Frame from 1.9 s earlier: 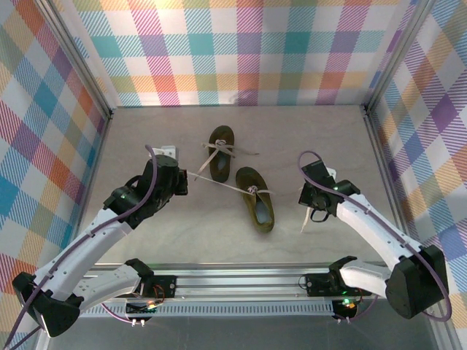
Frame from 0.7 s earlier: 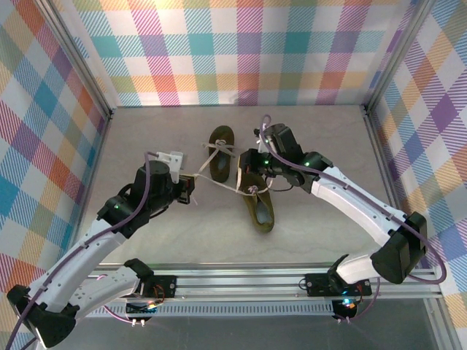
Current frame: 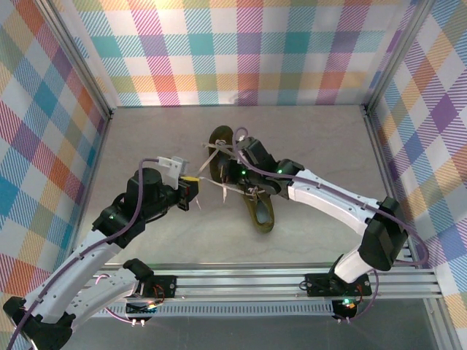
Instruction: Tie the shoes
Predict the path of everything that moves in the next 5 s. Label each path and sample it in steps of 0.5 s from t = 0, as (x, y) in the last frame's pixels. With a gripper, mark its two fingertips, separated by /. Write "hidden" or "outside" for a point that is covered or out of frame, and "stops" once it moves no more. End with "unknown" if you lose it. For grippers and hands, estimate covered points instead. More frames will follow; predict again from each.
cream shoelace: (233, 187) (231, 191) (231, 190) (232, 190) (232, 190) (234, 190) (236, 189) (238, 191) (240, 193) stops
robot's left gripper: (198, 180)/(198, 181) (192, 181)/(192, 181) (183, 184)/(184, 184) (185, 185)/(185, 185) (186, 185)/(186, 185) (198, 183)/(198, 183) (207, 160)/(207, 160) (230, 157)/(230, 157) (242, 171)/(242, 171) (247, 181)/(247, 181) (248, 186)/(249, 186)
robot's right gripper: (225, 172)/(225, 172) (222, 185)/(224, 185) (237, 188)/(247, 184) (251, 178)/(262, 173) (251, 181)/(260, 177) (254, 181)/(254, 181) (252, 188)/(253, 187) (248, 191)/(248, 191) (247, 190)/(247, 190) (250, 185)/(250, 185) (250, 186)/(255, 180)

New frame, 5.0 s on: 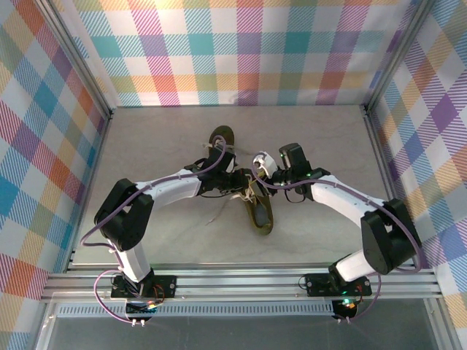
cream shoelace: (242, 195) (243, 195) (243, 195) (243, 195) (244, 194) (246, 193) (247, 192) (248, 191) (249, 193) stops
robot's left gripper: (248, 186)/(248, 186) (249, 184)/(249, 184) (249, 184)/(249, 184) (249, 184)/(249, 184) (236, 183)/(246, 180) (202, 209)/(218, 210) (210, 209)/(221, 213) (212, 207)/(212, 207) (175, 178)/(175, 178) (156, 200)/(156, 200) (154, 208)/(154, 208)
robot's right gripper: (250, 186)/(255, 180) (261, 183)/(266, 180) (253, 200)/(261, 199) (247, 200)/(254, 200) (256, 194)/(256, 194) (269, 193)/(269, 193) (273, 192)/(273, 192) (282, 185)/(282, 185) (323, 170)/(323, 170) (340, 182)/(340, 182) (339, 188)/(339, 188)

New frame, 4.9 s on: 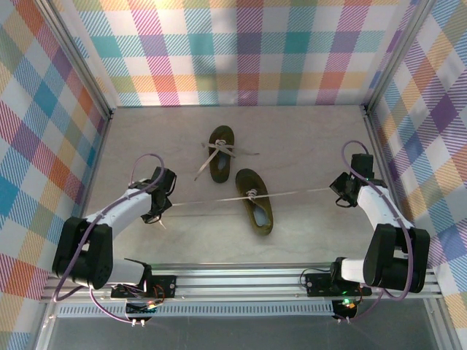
cream shoelace: (252, 195) (251, 195) (247, 196) (242, 198) stops
robot's left gripper: (151, 210)/(151, 209) (167, 191)/(168, 191) (164, 188)/(164, 188) (164, 184)/(165, 184) (168, 185)/(168, 185) (175, 182)/(175, 182) (183, 175)/(183, 175) (185, 176)/(186, 176) (194, 175)/(195, 175) (205, 176)/(205, 176) (206, 176)/(206, 176)
robot's right gripper: (342, 190)/(342, 190) (314, 178)/(314, 178) (271, 162)/(271, 162) (241, 194)/(241, 194) (225, 219)/(229, 212) (266, 186)/(275, 185) (263, 198)/(270, 199) (261, 200)/(265, 201) (263, 186)/(273, 186) (227, 194)/(237, 188) (206, 196)/(212, 191)

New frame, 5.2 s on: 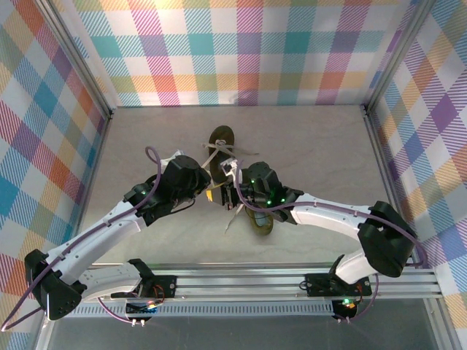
cream shoelace: (239, 200) (247, 206) (250, 205) (253, 204) (255, 203) (255, 203) (254, 203) (253, 200) (251, 198) (247, 199) (245, 201)
robot's left gripper: (206, 176)/(207, 175) (188, 173)/(211, 165) (218, 176)/(233, 178) (226, 178)/(242, 182) (225, 176)/(241, 180) (216, 170)/(233, 172) (208, 171)/(226, 172) (196, 171)/(214, 171) (188, 175)/(206, 175) (186, 176)/(204, 176) (202, 181)/(219, 183)
robot's right gripper: (208, 193)/(208, 193) (255, 211)/(255, 211) (302, 190)/(302, 190) (290, 169)/(303, 175) (292, 182)/(307, 187) (284, 181)/(295, 183) (291, 181)/(291, 181) (270, 162)/(270, 162) (239, 170)/(239, 170) (223, 188)/(223, 188) (241, 180)/(248, 178)

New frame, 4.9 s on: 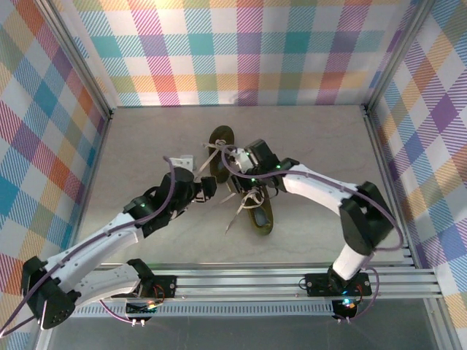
robot's left gripper: (193, 179)/(212, 179) (234, 186)/(246, 190) (238, 185)/(251, 191) (244, 186)/(253, 189) (244, 185)/(252, 187) (243, 185)/(251, 187) (242, 185)/(250, 187) (234, 183)/(242, 185) (225, 190)/(234, 190) (238, 189)/(248, 192) (244, 190)/(254, 193)
robot's right gripper: (230, 184)/(238, 179) (261, 187)/(269, 190) (265, 194)/(272, 196) (269, 191)/(274, 193) (260, 193)/(261, 194) (261, 196)/(265, 197) (258, 197)/(261, 198) (261, 188)/(261, 188) (260, 186)/(260, 186) stops

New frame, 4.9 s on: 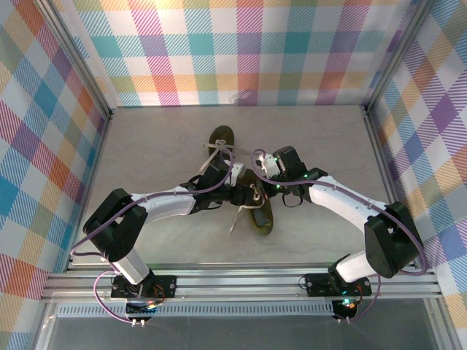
robot's left gripper: (243, 190)/(253, 193) (244, 190)/(253, 193) (248, 189)/(248, 189) (241, 186)/(241, 186) (240, 185)/(240, 185) (241, 186)/(241, 186) stops
robot's right gripper: (256, 187)/(256, 187) (257, 187)/(257, 187) (255, 189)/(260, 187) (250, 190)/(258, 188) (250, 195)/(259, 193) (248, 198)/(256, 196) (249, 195)/(255, 194) (250, 195)/(255, 194) (252, 194)/(256, 194) stops

